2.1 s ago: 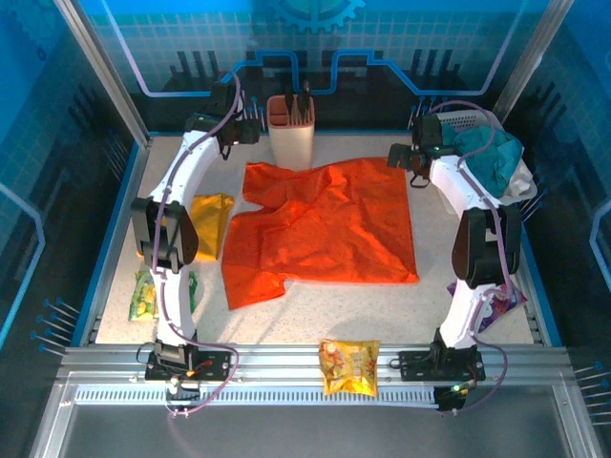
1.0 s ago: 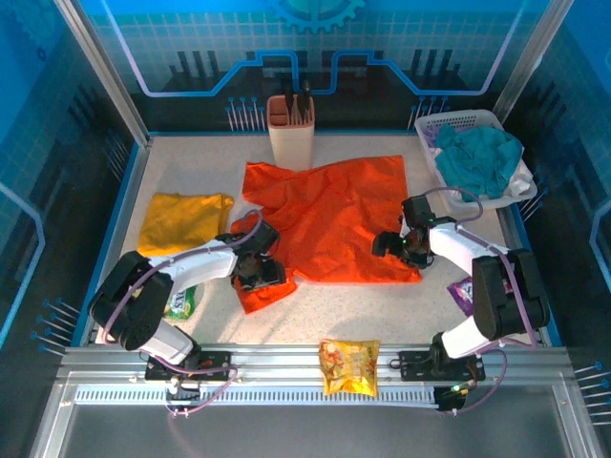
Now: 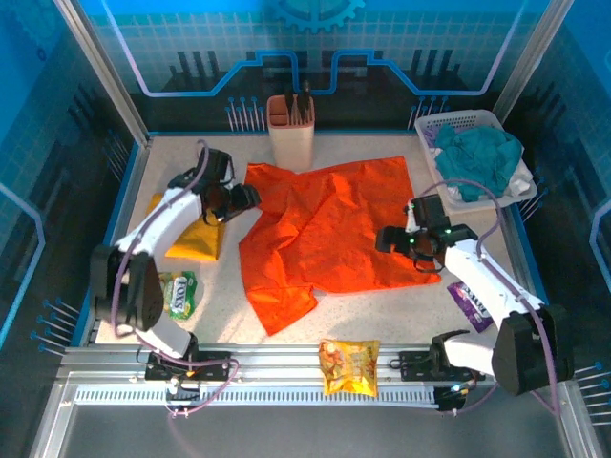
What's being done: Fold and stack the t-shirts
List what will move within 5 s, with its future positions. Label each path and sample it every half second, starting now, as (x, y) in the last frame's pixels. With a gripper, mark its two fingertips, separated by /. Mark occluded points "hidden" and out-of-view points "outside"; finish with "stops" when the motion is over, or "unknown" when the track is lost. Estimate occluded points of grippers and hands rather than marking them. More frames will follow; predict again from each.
orange t-shirt: (332, 235) (332, 235) (332, 235) (325, 244) (325, 247) (320, 242) stops
robot's left gripper: (228, 208)/(245, 201) (238, 185)/(251, 176) (247, 182)/(259, 172) (245, 174)/(257, 167) (240, 167)/(256, 159) (218, 156)/(238, 147) (209, 221)/(229, 212) (229, 265)/(251, 258) (235, 316)/(255, 311) (242, 329)/(261, 324) (249, 327)/(264, 323)
robot's right gripper: (383, 237)/(412, 244) (301, 258)/(327, 249) (256, 268)/(280, 259) (253, 290)/(276, 280) (259, 297)/(282, 286) (239, 272)/(264, 267) (264, 261)/(293, 251) (351, 254)/(383, 255) (397, 264)/(428, 279) (403, 271)/(432, 288) (409, 282)/(431, 297)

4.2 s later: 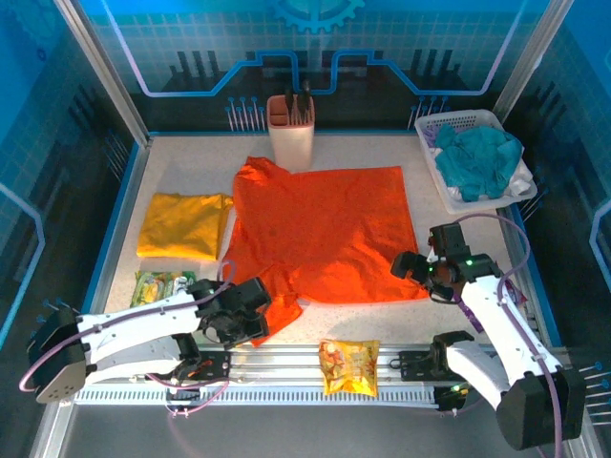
orange t-shirt: (319, 240) (319, 240) (319, 240) (319, 239) (319, 235) (320, 230) (318, 210) (315, 190) (302, 222) (316, 260) (313, 258)
robot's left gripper: (237, 328)/(256, 323) (248, 327)/(264, 322) (250, 327)/(264, 323) (255, 322)/(262, 320) (256, 314)/(256, 314) (236, 271)/(237, 271) (219, 194)/(220, 194) (167, 147)/(167, 147) (130, 143)/(131, 143) (204, 147)/(205, 147) (239, 165)/(239, 165)
robot's right gripper: (400, 264)/(431, 280) (405, 276)/(432, 292) (409, 283)/(429, 296) (413, 286)/(428, 296) (422, 291)/(427, 295) (419, 257)/(419, 257) (425, 199)/(426, 199) (447, 154)/(447, 154) (469, 168)/(470, 168) (431, 188)/(432, 188) (409, 199)/(409, 199)

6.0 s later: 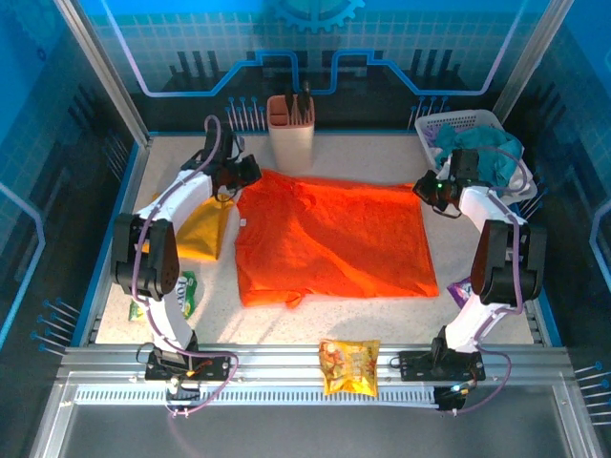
robot's left gripper: (246, 171)/(247, 171) (250, 199)/(250, 199) (250, 212)/(250, 212) (242, 229)/(251, 225) (225, 196)/(238, 191) (245, 197)/(256, 192) (239, 208)/(249, 204) (228, 196)/(239, 191) (219, 248)/(238, 240) (227, 300)/(242, 293) (231, 303)/(244, 295)
robot's right gripper: (418, 187)/(419, 187) (418, 197)/(418, 197) (419, 204)/(420, 205) (416, 202)/(424, 210) (417, 192)/(433, 204) (394, 188)/(409, 198) (398, 192)/(412, 201) (392, 179)/(413, 190) (392, 209)/(422, 221) (410, 259)/(437, 273) (418, 278)/(437, 291)

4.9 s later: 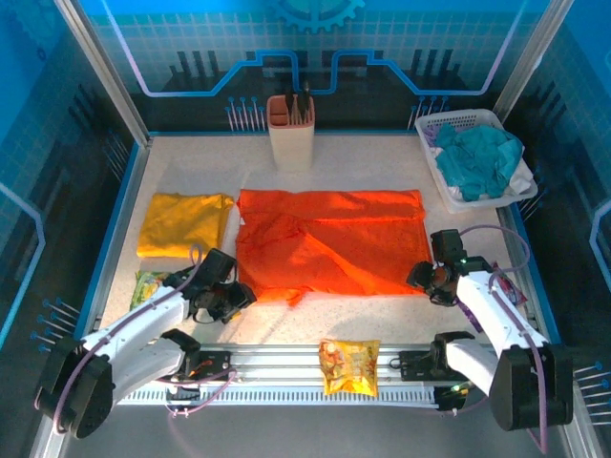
robot's left gripper: (229, 305)/(243, 297) (233, 301)/(244, 294) (241, 284)/(241, 284) (262, 235)/(262, 235) (251, 241)/(266, 237) (241, 266)/(252, 262) (252, 261)/(258, 258) (243, 267)/(243, 267) (234, 310)/(239, 307) (226, 318)/(237, 312) (232, 316)/(234, 315)
robot's right gripper: (417, 277)/(437, 290) (421, 277)/(434, 286) (422, 275)/(432, 282) (421, 275)/(431, 281) (420, 274)/(429, 280) (419, 274)/(428, 280) (419, 274)/(428, 280) (419, 274)/(428, 280) (419, 274)/(428, 280) (415, 265)/(429, 274) (419, 263)/(441, 277)

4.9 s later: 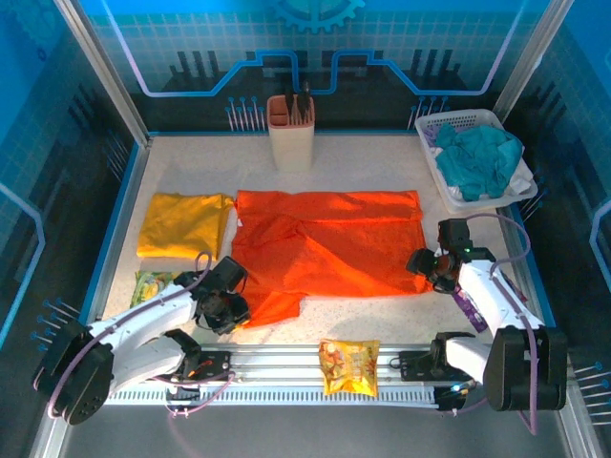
orange t-shirt: (326, 248) (326, 249) (326, 247) (327, 246) (327, 243) (327, 233) (327, 226) stops
robot's left gripper: (231, 317)/(237, 314) (233, 316)/(233, 316) (233, 315)/(233, 315) (235, 312)/(235, 312) (242, 272)/(242, 272) (238, 231)/(238, 231) (239, 206)/(239, 206) (242, 198)/(242, 198) (242, 189)/(242, 189) (227, 197)/(240, 192) (250, 228)/(263, 223)
robot's right gripper: (416, 263)/(438, 276) (428, 277)/(440, 286) (423, 282)/(433, 291) (425, 285)/(426, 285) (424, 270)/(425, 271) (427, 250)/(427, 251) (425, 233)/(426, 233) (416, 220)/(426, 232) (403, 210)/(423, 230) (394, 209)/(416, 228) (388, 213)/(411, 230)

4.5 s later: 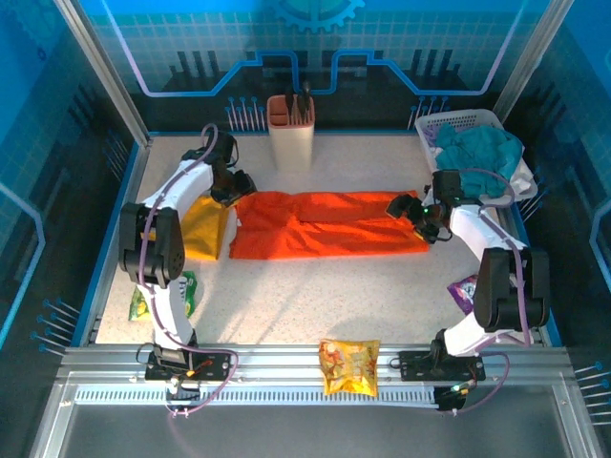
orange t-shirt: (327, 225) (329, 226) (330, 226) (331, 226) (331, 226) (331, 228) (330, 230) (331, 238) stops
robot's left gripper: (227, 197)/(240, 192) (251, 228)/(263, 222) (239, 232)/(252, 227) (247, 222)/(260, 218) (254, 231)/(267, 227) (253, 234)/(267, 231) (254, 235)/(267, 232) (261, 224)/(274, 222) (295, 213)/(308, 213) (314, 206)/(326, 206) (310, 196)/(326, 197)
robot's right gripper: (394, 209)/(416, 228) (388, 212)/(411, 230) (400, 225)/(421, 244) (397, 190)/(419, 205) (391, 200)/(412, 213) (385, 207)/(413, 219) (384, 215)/(412, 225) (368, 243)/(398, 250) (343, 267)/(374, 272) (298, 290)/(328, 293) (306, 264)/(338, 265)

